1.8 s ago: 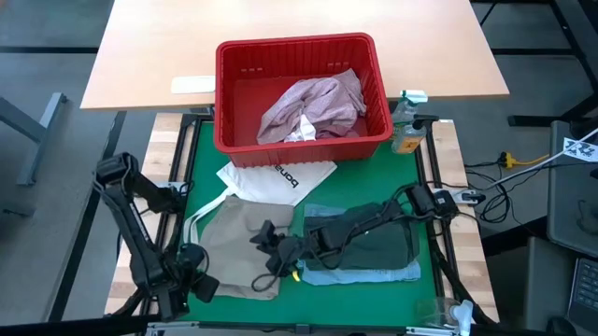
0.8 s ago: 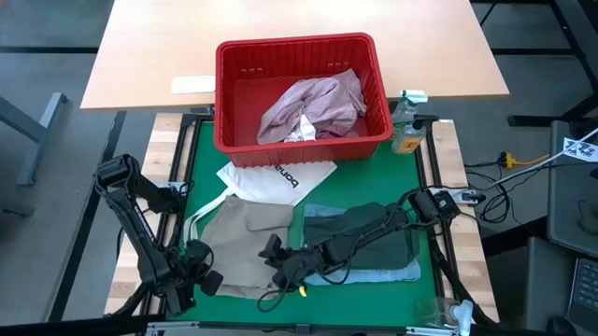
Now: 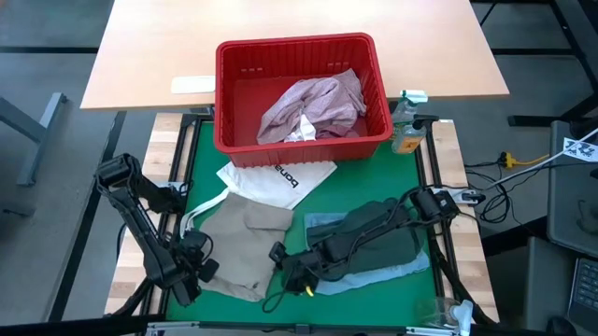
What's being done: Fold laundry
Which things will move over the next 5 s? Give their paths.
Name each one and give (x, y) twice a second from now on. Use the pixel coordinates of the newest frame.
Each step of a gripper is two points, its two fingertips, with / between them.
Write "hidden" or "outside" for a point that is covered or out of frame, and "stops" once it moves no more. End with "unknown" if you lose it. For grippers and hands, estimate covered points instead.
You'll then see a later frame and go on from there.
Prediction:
robot's left gripper: (196, 252)/(197, 252) (191, 250)/(194, 252) (248, 268)/(249, 269) (263, 281)/(264, 283) (264, 293)/(265, 294) (252, 270)/(252, 271) (238, 236)/(238, 236) (232, 223)/(232, 223) (228, 272)/(228, 272) (216, 281)/(218, 287) (205, 287)/(206, 295)
robot's right gripper: (282, 276)/(273, 268) (274, 243)/(268, 234) (290, 229)/(285, 219) (290, 218)/(286, 208) (291, 208)/(288, 198) (282, 215)/(280, 203) (279, 248)/(275, 236) (283, 264)/(277, 252) stops

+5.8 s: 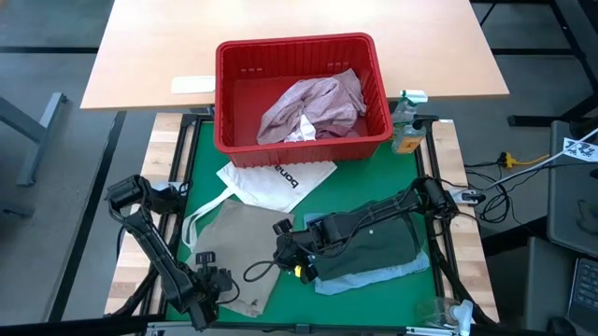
beige folded garment: (240, 258) (242, 258) (245, 259) (247, 259) (247, 259) (247, 259) (247, 259) (246, 259) (246, 258) (248, 257) (252, 253)
robot's left gripper: (217, 279)/(217, 287) (231, 286)/(231, 292) (234, 284)/(235, 291) (236, 294)/(237, 300) (237, 301)/(238, 308) (240, 300)/(241, 306) (239, 300)/(241, 307) (236, 302)/(238, 309) (247, 307)/(250, 313) (252, 305)/(254, 311) (256, 326)/(258, 331)
robot's right gripper: (283, 263)/(278, 252) (284, 263)/(278, 252) (287, 262)/(281, 251) (289, 262)/(283, 251) (290, 264)/(283, 249) (295, 269)/(284, 254) (293, 259)/(283, 247) (288, 255)/(287, 254) (282, 253)/(282, 253) (287, 251)/(287, 250) (285, 244)/(285, 244)

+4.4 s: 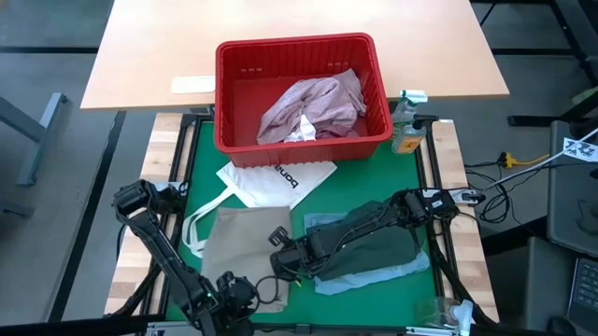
beige folded garment: (247, 258) (251, 254) (257, 251) (260, 249) (261, 248) (261, 248) (261, 248) (261, 247) (260, 238) (255, 240) (253, 241)
robot's left gripper: (253, 304)/(255, 310) (255, 321)/(257, 327) (259, 318)/(260, 322) (269, 316)/(270, 320) (275, 326)/(276, 329) (279, 321)/(281, 324) (285, 314)/(286, 317) (287, 308)/(288, 311) (242, 282)/(244, 285) (225, 304)/(226, 307) (259, 298)/(261, 302)
robot's right gripper: (285, 252)/(285, 252) (286, 245)/(285, 245) (291, 240)/(291, 240) (295, 237)/(294, 237) (295, 237)/(295, 237) (296, 237)/(295, 237) (296, 237)/(296, 237) (296, 237)/(296, 237) (295, 238)/(295, 237) (288, 246)/(288, 246) (282, 251)/(282, 250)

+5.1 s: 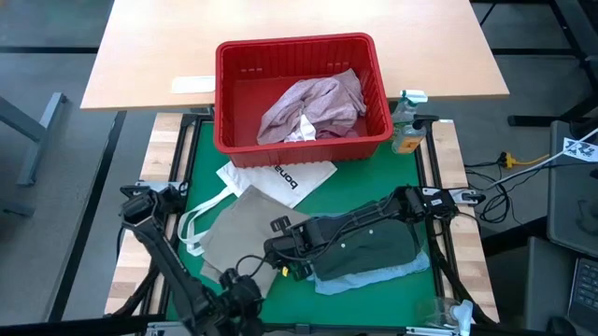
robot's left gripper: (261, 297)/(262, 300) (268, 289)/(270, 292) (273, 283)/(275, 286) (279, 281)/(284, 292) (264, 276)/(270, 287) (245, 282)/(249, 292) (252, 289)/(257, 297) (257, 287)/(263, 296) (252, 287)/(257, 294) (254, 287)/(254, 288) (253, 280)/(253, 280)
robot's right gripper: (282, 252)/(281, 249) (298, 247)/(293, 235) (305, 248)/(299, 237) (302, 249)/(296, 238) (298, 248)/(292, 236) (295, 252)/(289, 241) (293, 253)/(287, 241) (293, 252)/(287, 241) (293, 250)/(287, 241) (290, 245)/(289, 244) (293, 239)/(293, 239)

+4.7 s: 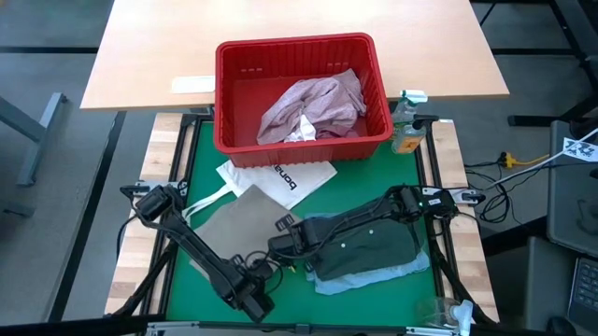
beige folded garment: (246, 244) (261, 227) (276, 211) (293, 196) (317, 188) (338, 183) (353, 185) (363, 189) (366, 196) (369, 200) (367, 205)
robot's left gripper: (254, 286)/(255, 286) (260, 268)/(260, 268) (280, 240)/(280, 240) (307, 229)/(307, 229) (323, 213)/(323, 213) (332, 200)/(332, 200) (339, 188)/(339, 188) (349, 182)/(349, 182) (344, 191)/(344, 191) (346, 181)/(346, 181) (342, 203)/(342, 203)
robot's right gripper: (293, 244)/(293, 243) (293, 224)/(293, 224) (309, 201)/(309, 201) (341, 188)/(341, 188) (366, 179)/(366, 179) (376, 173)/(376, 173) (396, 179)/(396, 179) (403, 184)/(403, 184) (405, 190)/(405, 190) (406, 187)/(406, 187) (408, 200)/(408, 200)

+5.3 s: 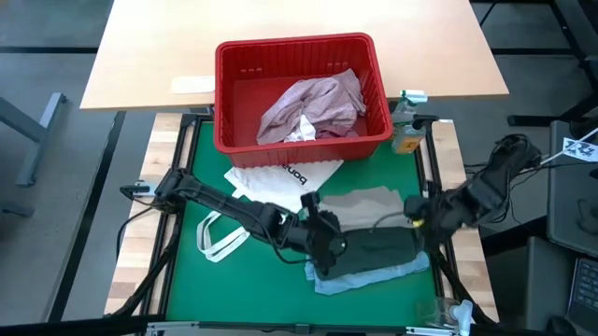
beige folded garment: (363, 212) (363, 225) (363, 237) (369, 247) (369, 248) (369, 247) (369, 245) (367, 238) (363, 231) stops
robot's left gripper: (338, 226)/(338, 226) (335, 260)/(335, 260) (332, 281)/(332, 281) (326, 289)/(326, 292) (330, 293)/(330, 296) (345, 280)/(345, 283) (341, 274)/(341, 276) (331, 255)/(331, 257) (330, 255)/(330, 258) (337, 227)/(337, 230) (323, 221)/(324, 224)
robot's right gripper: (412, 222)/(412, 222) (411, 257)/(411, 257) (409, 276)/(409, 276) (412, 284)/(412, 283) (417, 292)/(417, 282) (412, 285)/(411, 274) (404, 271)/(404, 261) (395, 257)/(395, 248) (395, 249)/(395, 239) (390, 221)/(391, 212) (400, 217)/(401, 208)

